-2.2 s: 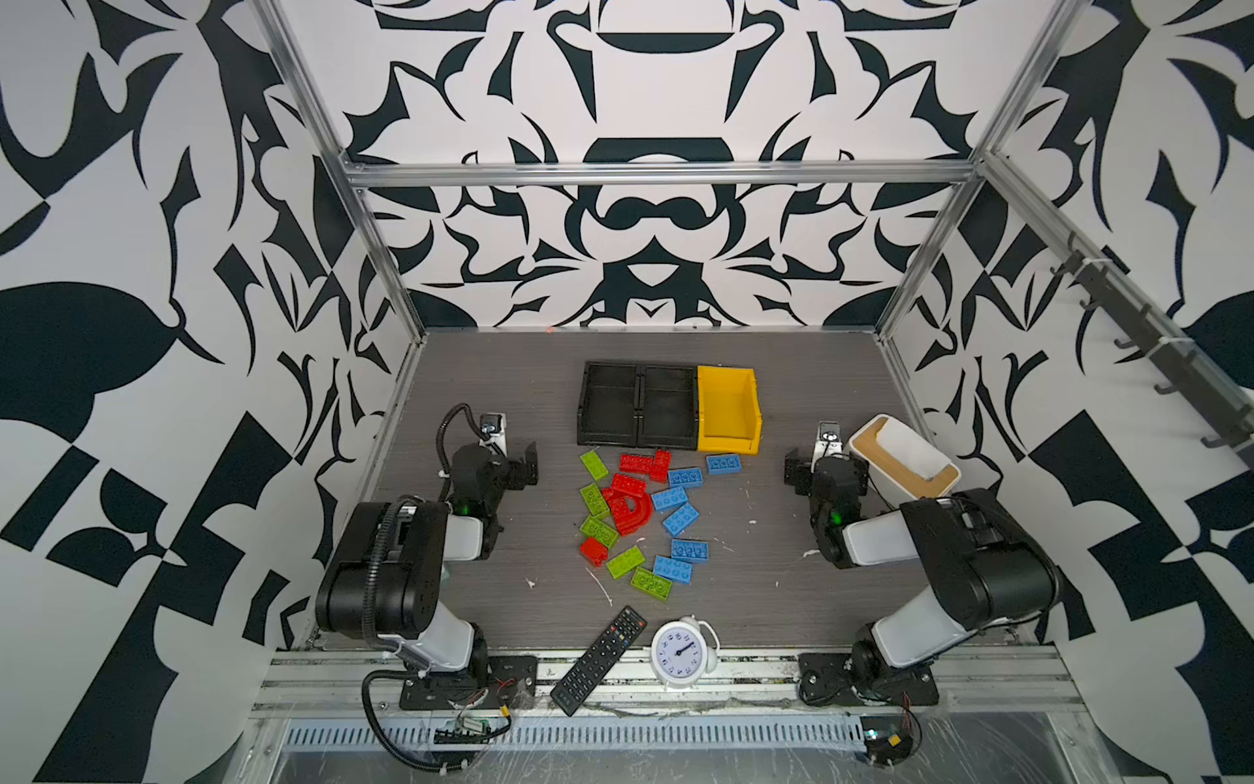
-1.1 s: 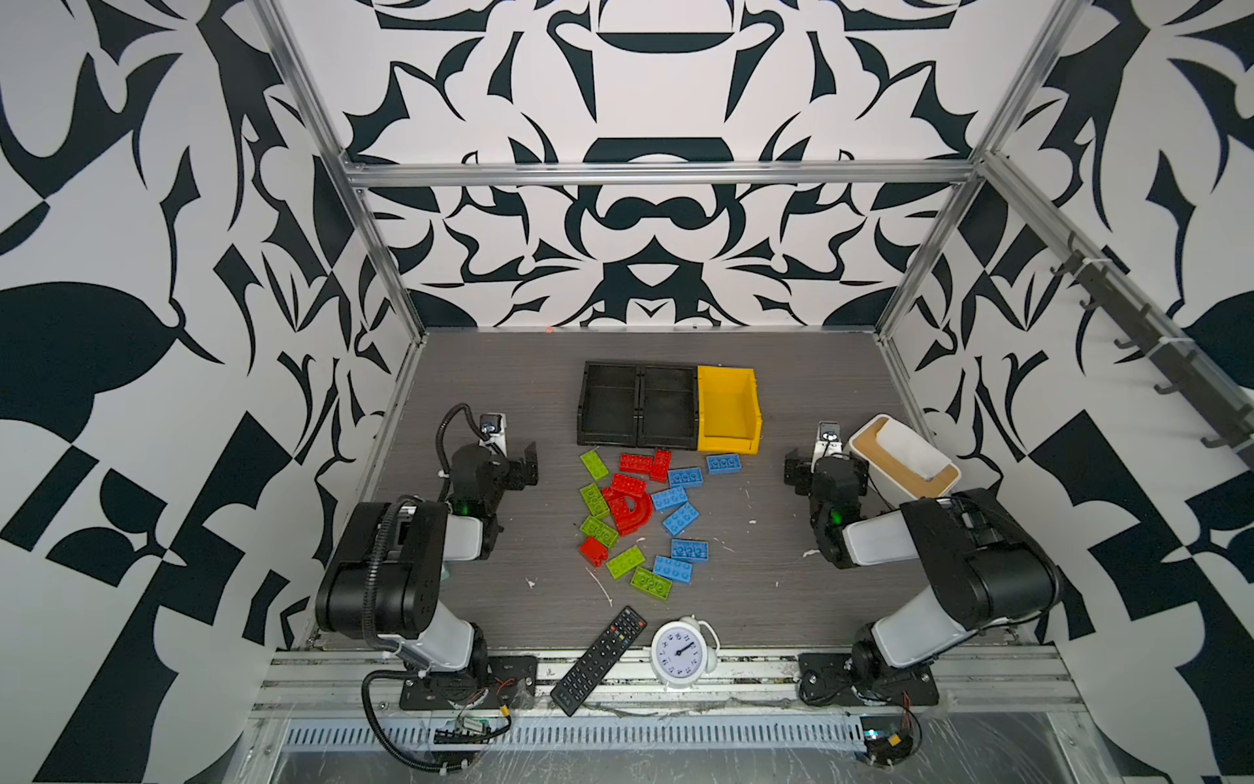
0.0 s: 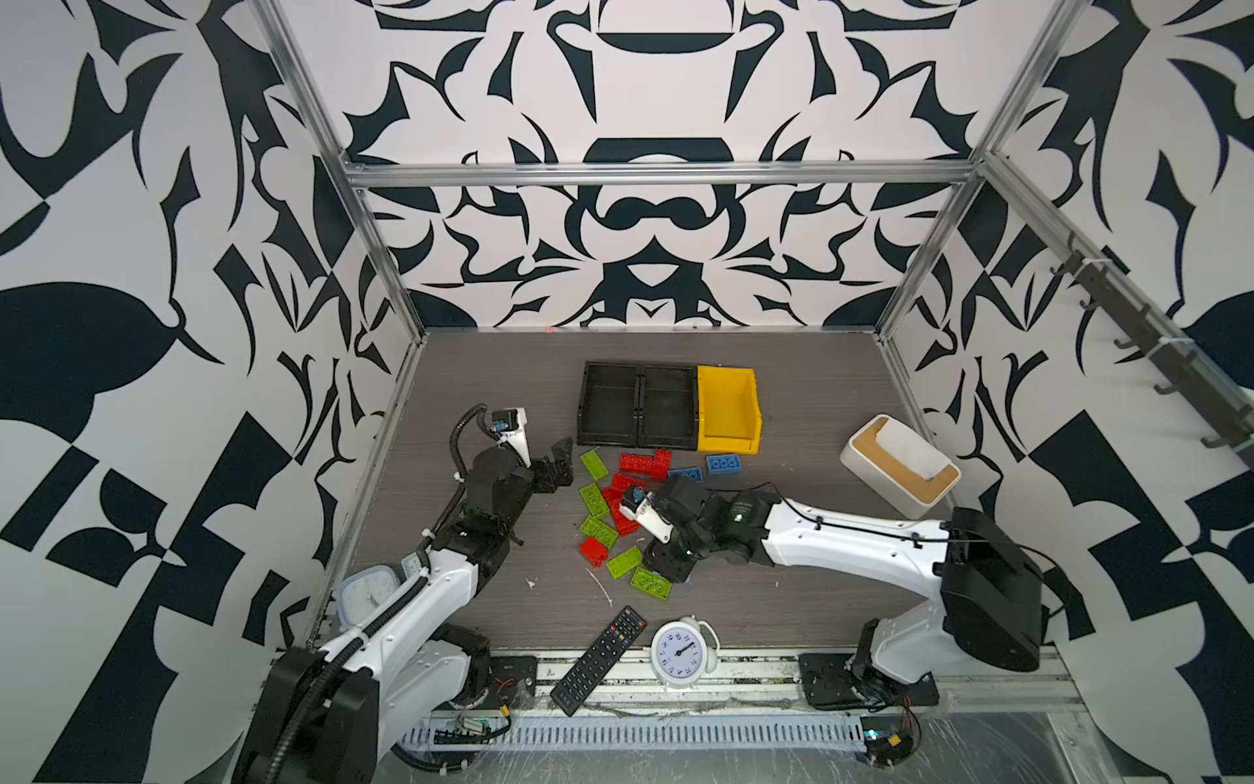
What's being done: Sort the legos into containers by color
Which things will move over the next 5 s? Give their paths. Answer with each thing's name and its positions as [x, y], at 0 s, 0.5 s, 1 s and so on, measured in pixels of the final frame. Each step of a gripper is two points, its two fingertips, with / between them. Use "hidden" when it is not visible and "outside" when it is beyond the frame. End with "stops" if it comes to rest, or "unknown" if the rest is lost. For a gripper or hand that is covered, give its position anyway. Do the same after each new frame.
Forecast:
green lego brick: [651, 582] [651, 582] hidden hidden hidden hidden hidden hidden hidden [727, 421] [727, 421]
robot's left gripper: [520, 440]/[570, 439] [491, 449]/[541, 438] stops
robot's right gripper: [645, 563]/[660, 540] [637, 586]/[649, 562] [639, 589]/[647, 570] [637, 579]/[645, 563] [652, 495]/[664, 483] [699, 419]/[712, 413] [704, 410]/[717, 405] [701, 407]/[723, 399] [675, 461]/[701, 445] [635, 539]/[663, 521] [610, 548]/[640, 526]

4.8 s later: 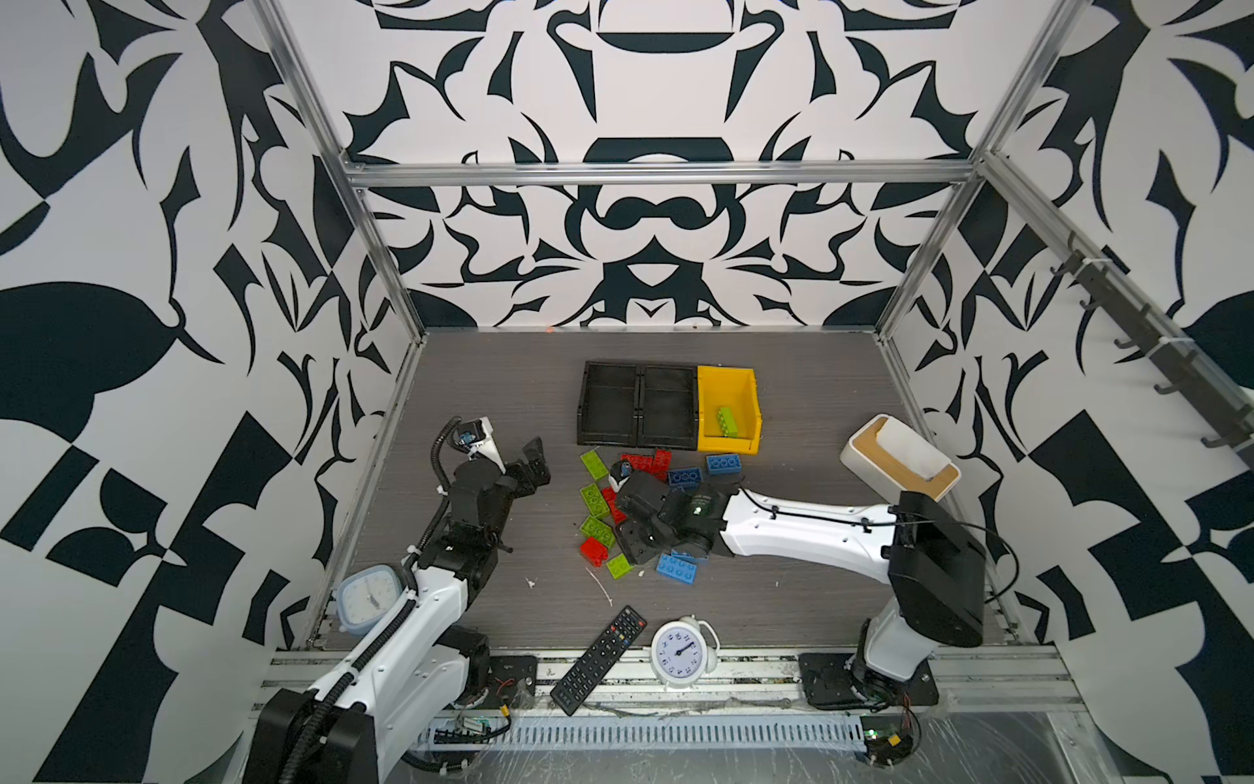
green lego brick: [625, 563] hidden hidden hidden hidden hidden hidden hidden hidden [719, 425] [719, 425]
robot's right gripper: [618, 541]/[648, 522] [609, 561]/[640, 537] [609, 573]/[640, 547] [605, 575]/[637, 549] [607, 574]/[635, 550] [615, 553]/[642, 531] [677, 452]/[707, 438] [712, 422]/[741, 413] [710, 406]/[737, 399] [710, 409]/[743, 400] [692, 522]/[720, 506]

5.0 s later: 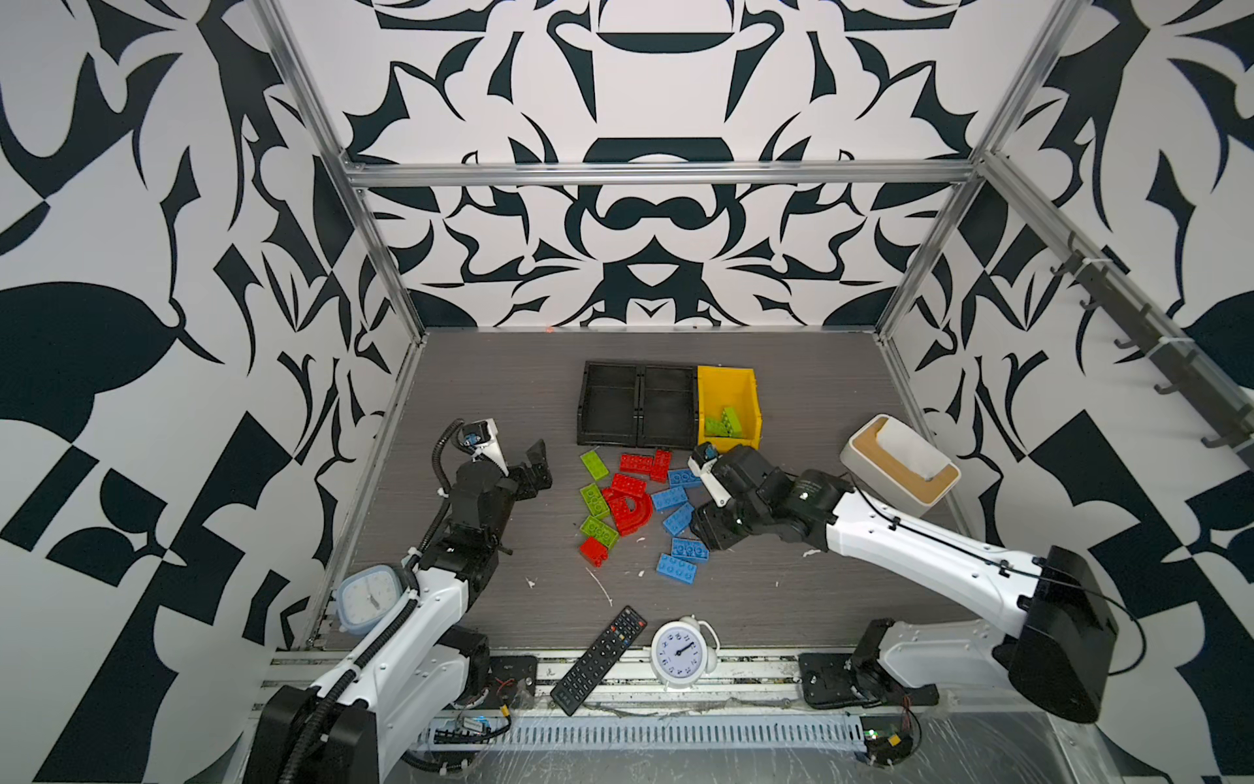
blue lego brick: [676, 568] [676, 568] [676, 568] [676, 568] hidden [674, 562] [668, 535] [663, 452] [667, 402] [664, 398] hidden
robot's right gripper: [693, 529]/[721, 514] [682, 564]/[708, 547] [682, 582]/[705, 564] [683, 587]/[704, 568] [667, 576]/[684, 559] [667, 574]/[679, 561] [662, 560]/[674, 548] [653, 439]/[668, 433] [652, 415]/[666, 412] stops

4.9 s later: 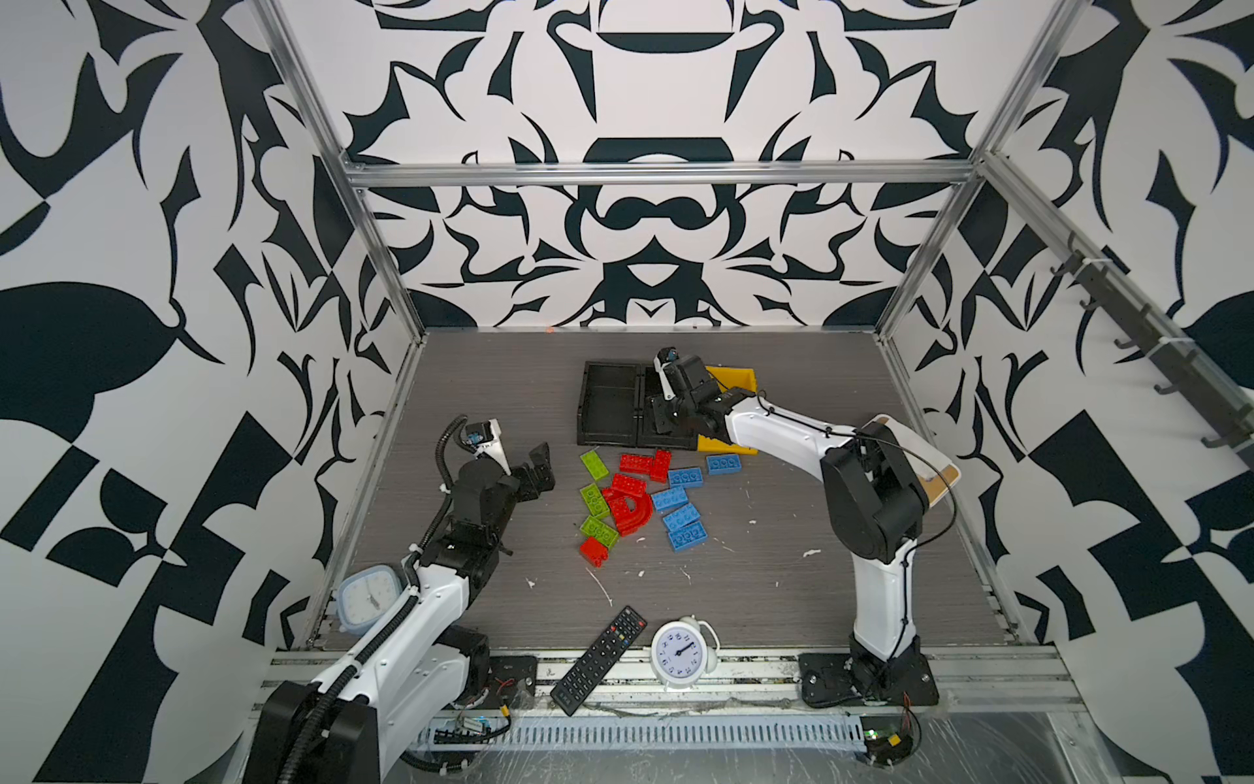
robot's right gripper: [646, 412]/[671, 406] [631, 445]/[659, 432] [668, 506]/[700, 489] [669, 529]/[701, 509] [670, 540]/[702, 520] [672, 550]/[703, 529] [672, 547]/[699, 529] [663, 528]/[691, 510] [651, 453]/[680, 438] [656, 415]/[686, 406] [647, 412]/[676, 404]

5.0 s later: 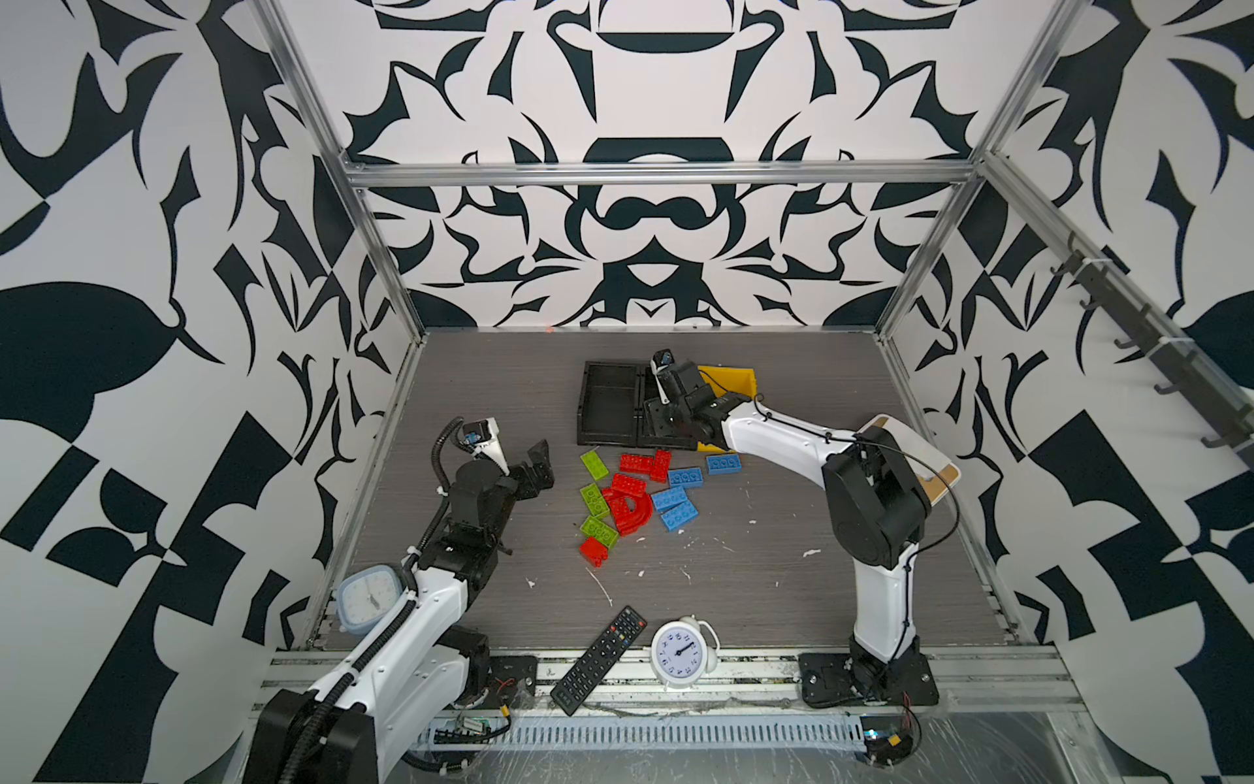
robot's right gripper: [647, 413]/[676, 404] [643, 419]/[677, 409] [656, 465]/[690, 448] [669, 512]/[701, 491] [668, 526]/[699, 504] [664, 529]/[694, 507] [664, 528]/[689, 510] [670, 520]/[697, 504] [656, 449]/[685, 439] [657, 421]/[686, 415] [651, 418]/[681, 412]

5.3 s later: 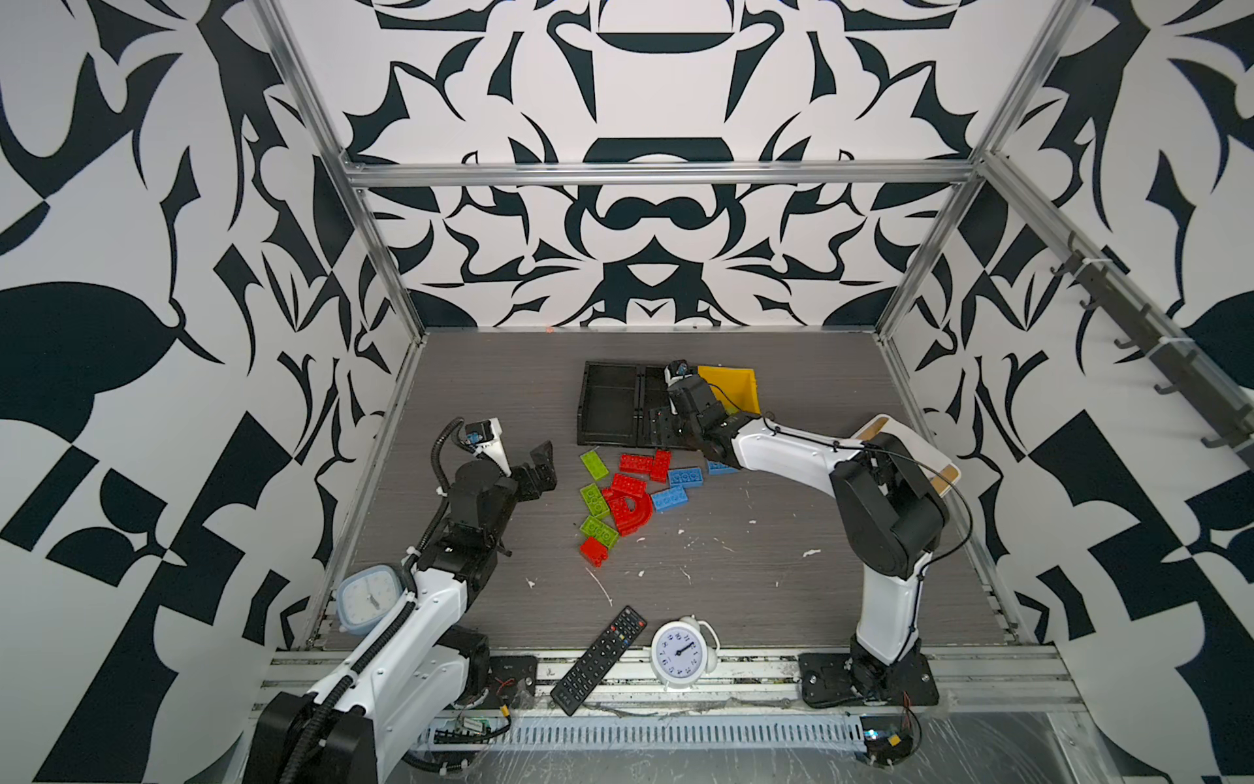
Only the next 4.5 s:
blue lego brick: [668, 498] [668, 498] [668, 498] [668, 498] hidden hidden hidden hidden hidden [662, 414]
robot's right gripper: [650, 420]/[685, 414] [643, 439]/[677, 427] [663, 484]/[695, 473] [658, 503]/[690, 491] [656, 508]/[688, 497] [656, 510]/[684, 498] [657, 512]/[685, 500] [659, 490]/[688, 479] [650, 441]/[679, 433] [649, 421]/[677, 415]

